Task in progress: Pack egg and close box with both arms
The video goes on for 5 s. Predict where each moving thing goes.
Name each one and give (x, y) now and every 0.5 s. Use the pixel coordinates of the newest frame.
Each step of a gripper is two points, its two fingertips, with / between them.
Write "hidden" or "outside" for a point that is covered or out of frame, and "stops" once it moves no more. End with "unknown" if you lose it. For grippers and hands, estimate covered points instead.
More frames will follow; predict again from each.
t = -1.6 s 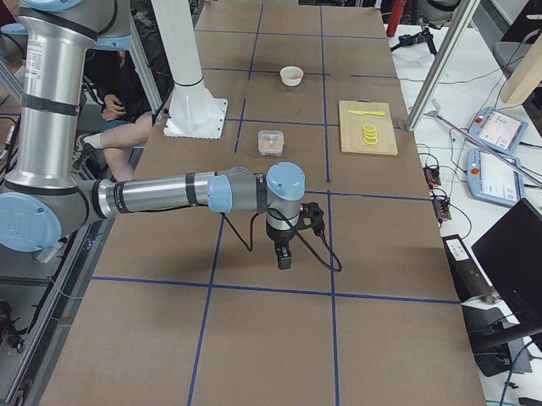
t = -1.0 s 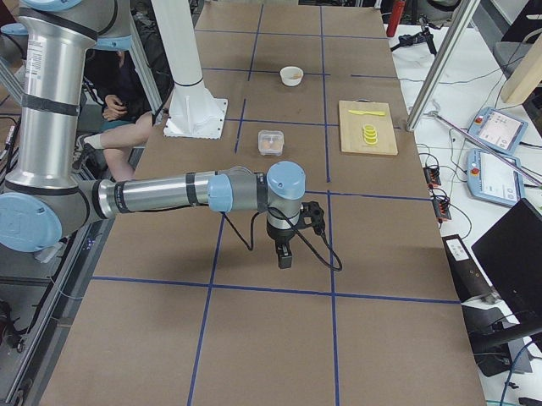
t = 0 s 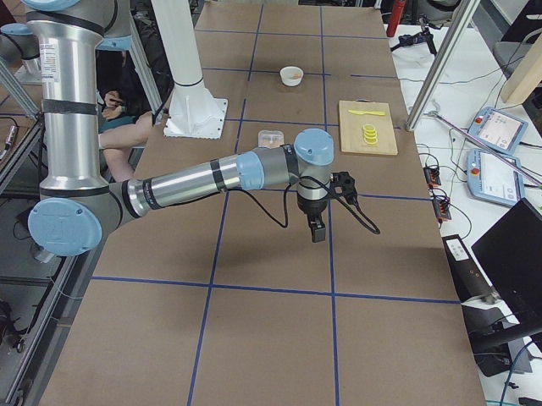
robot's left gripper: outside (330, 4)/(319, 10) (323, 32)/(316, 38) (310, 51)/(305, 58) (297, 68)/(294, 74) (293, 72)/(291, 78) (292, 74)/(289, 80) (293, 76)/(290, 83) stops

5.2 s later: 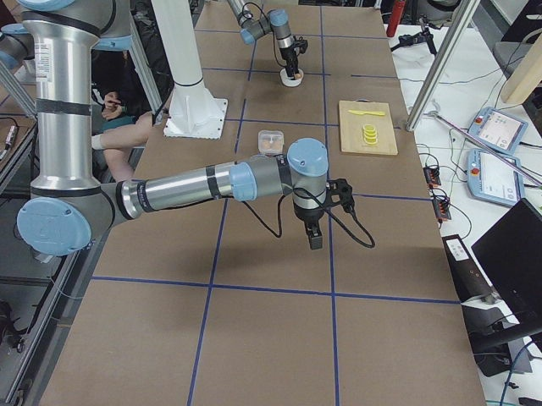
brown egg: (297, 76) (297, 76) (297, 75) (298, 74) (298, 73) (299, 72) (297, 73) (288, 85) (280, 101) (274, 114) (271, 124)
robot's left gripper: (295, 78)/(292, 85) (296, 78)/(292, 86) (296, 79)/(293, 85) (296, 78)/(293, 83) (295, 73)/(292, 78) (296, 71)/(292, 75) (298, 76)/(294, 76) (286, 93)/(284, 91) (279, 107)/(278, 103) (270, 121)/(270, 117) (267, 132)/(268, 128)

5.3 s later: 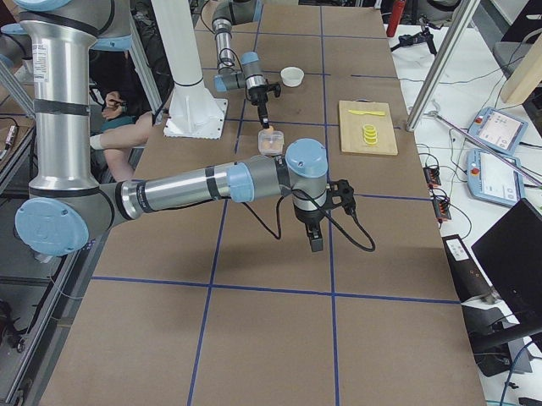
robot's left gripper: (266, 135)/(266, 131) (265, 135)/(265, 132) (264, 135)/(264, 131) (263, 135)/(263, 131) (263, 129)/(262, 124) (269, 113)/(267, 109) (295, 84)/(291, 86) (320, 44)/(312, 52) (327, 8)/(317, 18) outside outside
robot's right gripper: (308, 221)/(316, 248) (309, 221)/(316, 248) (309, 221)/(316, 248) (309, 221)/(316, 248) (309, 221)/(316, 248) (309, 221)/(316, 248) (309, 221)/(316, 248) (308, 219)/(315, 246) (306, 215)/(313, 243) (302, 200)/(307, 226) (290, 174)/(292, 196)

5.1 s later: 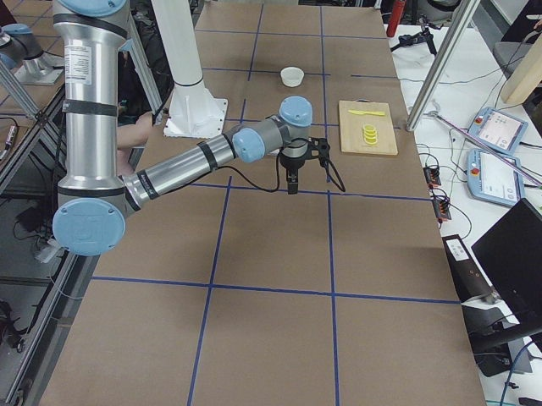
robot's right gripper: (288, 169)/(290, 191) (277, 154)/(277, 173) (279, 135)/(278, 153) (281, 129)/(280, 146) (283, 125)/(281, 143) (295, 134)/(295, 152) (297, 181)/(304, 200) (274, 236)/(280, 261) (266, 253)/(268, 280) (266, 254)/(267, 282) (265, 257)/(266, 285)

